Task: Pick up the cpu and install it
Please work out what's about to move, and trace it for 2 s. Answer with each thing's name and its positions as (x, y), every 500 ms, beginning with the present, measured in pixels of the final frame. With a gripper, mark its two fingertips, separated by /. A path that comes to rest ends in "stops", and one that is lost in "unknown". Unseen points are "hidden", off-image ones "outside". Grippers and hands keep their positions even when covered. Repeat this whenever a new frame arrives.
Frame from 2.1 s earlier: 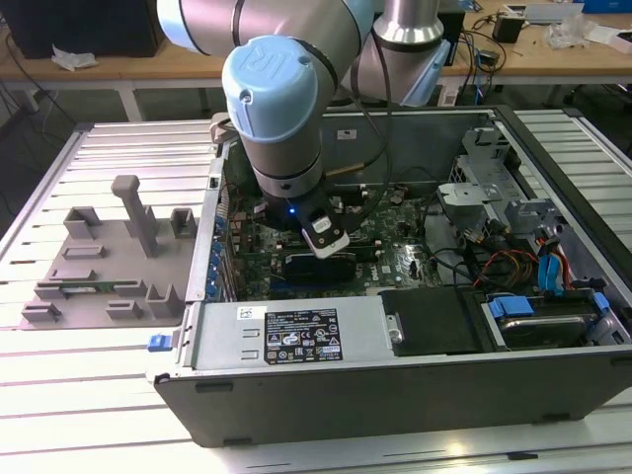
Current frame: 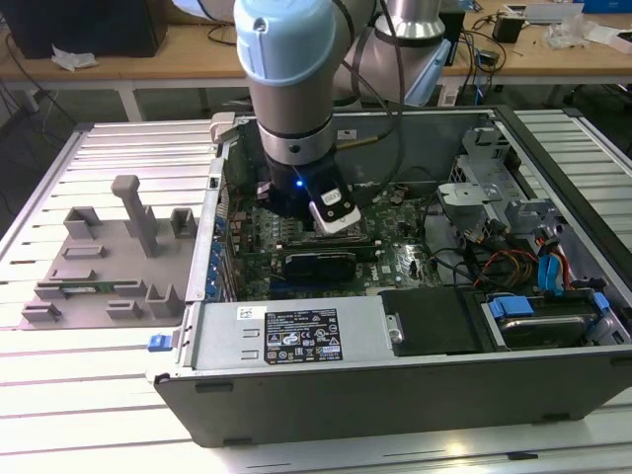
gripper: (311, 232)/(311, 232) (328, 230)/(327, 230) (334, 225)/(334, 225) (336, 218)/(335, 218) (336, 216)/(336, 216)

